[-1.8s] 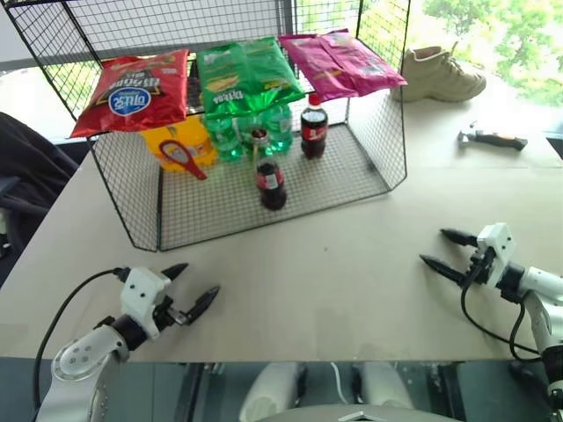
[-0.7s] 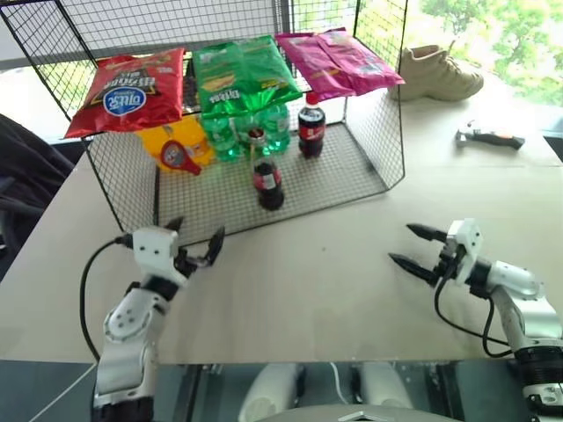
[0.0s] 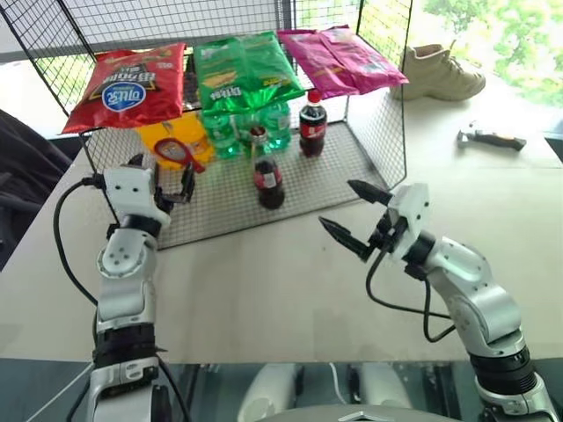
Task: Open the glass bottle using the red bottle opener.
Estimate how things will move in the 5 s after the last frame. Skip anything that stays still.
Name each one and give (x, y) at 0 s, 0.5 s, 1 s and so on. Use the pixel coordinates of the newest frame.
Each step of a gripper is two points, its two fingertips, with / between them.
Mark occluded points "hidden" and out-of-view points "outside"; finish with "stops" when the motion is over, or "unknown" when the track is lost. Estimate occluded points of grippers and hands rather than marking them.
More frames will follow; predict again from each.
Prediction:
red bottle opener: (177, 154) (176, 154) (174, 155) (170, 154) (172, 153) (191, 164) (240, 183) (296, 196) (296, 199) (311, 197) (339, 184)
left gripper: (142, 154)/(191, 161) (149, 147)/(191, 154) (153, 144)/(190, 149) (151, 144)/(188, 147) (151, 141)/(191, 146) (171, 150)/(208, 157) (227, 170)/(255, 176) (287, 185)/(308, 189) (286, 188)/(308, 195) (285, 185)/(312, 195) (261, 168)/(297, 183)
right gripper: (318, 216)/(347, 181) (314, 217)/(345, 181) (312, 219)/(343, 181) (311, 222)/(341, 184) (310, 225)/(339, 186) (311, 227)/(339, 190) (304, 229)/(331, 195) (289, 230)/(316, 201) (299, 222)/(309, 211) (315, 218)/(323, 209) (342, 205)/(348, 197)

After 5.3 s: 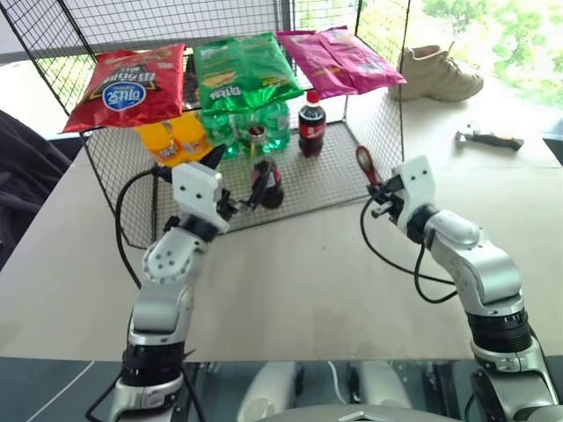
red bottle opener: (368, 167) (366, 154) (368, 122) (379, 110) (389, 105) (384, 107) (379, 109) (370, 119) (339, 164) (330, 175) (325, 176)
glass cola bottle: (267, 172) (264, 171) (269, 169) (293, 184) (315, 204) (317, 207) (319, 209) (320, 210) (319, 210) (317, 210) (313, 210)
red bottle cap: (257, 131) (253, 131) (261, 128) (288, 143) (316, 166) (318, 169) (321, 172) (323, 174) (321, 175) (318, 175) (312, 175)
left gripper: (225, 145)/(271, 167) (252, 148)/(288, 158) (268, 154)/(293, 161) (294, 169)/(320, 180) (316, 189)/(346, 203) (320, 183)/(349, 199) (323, 178)/(351, 194) (324, 175)/(353, 192) (323, 175)/(351, 192) (319, 176)/(347, 191) (315, 175)/(342, 191)
right gripper: (368, 187)/(375, 180) (366, 175)/(374, 170) (362, 147)/(373, 142) (372, 136)/(384, 133) (380, 130)/(393, 129) (376, 132)/(389, 130) (373, 134)/(385, 131) (367, 141)/(378, 137) (349, 174)/(354, 164) (344, 182)/(346, 169) (339, 182)/(340, 170)

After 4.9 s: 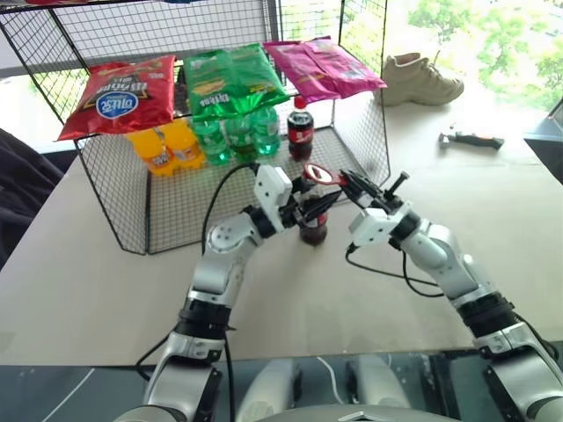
red bottle opener: (325, 176) (325, 177) (321, 176) (324, 178) (324, 182) (320, 179) (323, 174) (331, 172) (337, 168) (338, 166) (337, 163)
glass cola bottle: (313, 210) (313, 210) (310, 210) (311, 211) (312, 211) (312, 210) (314, 210) (319, 210) (324, 208) stops
red bottle cap: (312, 175) (312, 175) (308, 175) (310, 177) (311, 177) (308, 175) (312, 174) (319, 173) (325, 171) stops
left gripper: (315, 175)/(342, 191) (315, 176)/(342, 192) (311, 175)/(339, 190) (314, 177)/(340, 193) (315, 177)/(342, 193) (312, 176)/(340, 192) (315, 172)/(343, 188) (320, 171)/(349, 186) (327, 169)/(356, 184) stops
right gripper: (339, 182)/(340, 170) (338, 183)/(340, 171) (334, 183)/(334, 170) (335, 186)/(336, 173) (332, 191)/(332, 179) (329, 187)/(330, 177) (335, 178)/(335, 165) (344, 176)/(342, 162) (354, 170)/(349, 155) (357, 162)/(352, 147) (356, 159)/(352, 145)

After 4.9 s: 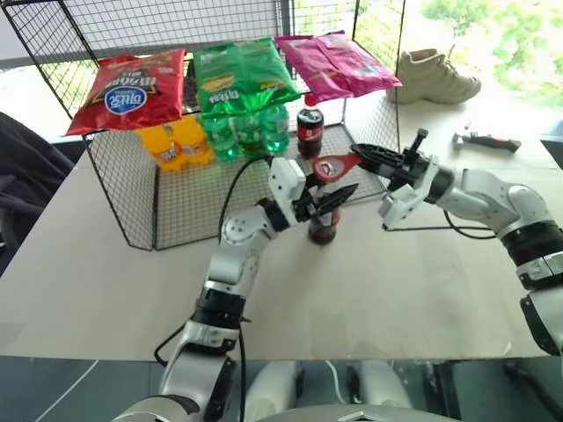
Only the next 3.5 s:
red bottle opener: (335, 166) (344, 152) (352, 138) (354, 133) (357, 137) (362, 151) (375, 202) (369, 227)
red bottle cap: (325, 171) hidden hidden (326, 249) stops
left gripper: (330, 169)/(359, 184) (327, 173)/(357, 192) (325, 177)/(355, 200) (322, 178)/(353, 204) (316, 182)/(348, 210) (308, 193)/(335, 229) (275, 207)/(301, 237) (237, 233)/(267, 257)
right gripper: (355, 161)/(350, 146) (360, 153)/(358, 139) (364, 145)/(366, 132) (364, 143)/(368, 130) (367, 148)/(371, 135) (371, 163)/(375, 150) (378, 215)/(385, 207) (384, 237)/(409, 215)

